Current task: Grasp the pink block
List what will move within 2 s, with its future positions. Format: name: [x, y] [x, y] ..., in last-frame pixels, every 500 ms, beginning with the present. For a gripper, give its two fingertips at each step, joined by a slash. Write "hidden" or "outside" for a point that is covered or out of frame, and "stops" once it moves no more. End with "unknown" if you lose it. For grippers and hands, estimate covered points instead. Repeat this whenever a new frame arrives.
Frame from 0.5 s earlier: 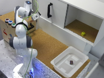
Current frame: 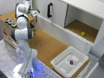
gripper: [28, 17]/[24, 20] [28, 17]/[24, 20] [26, 18]/[22, 21] [26, 18]/[22, 20] [25, 18]/[21, 21]

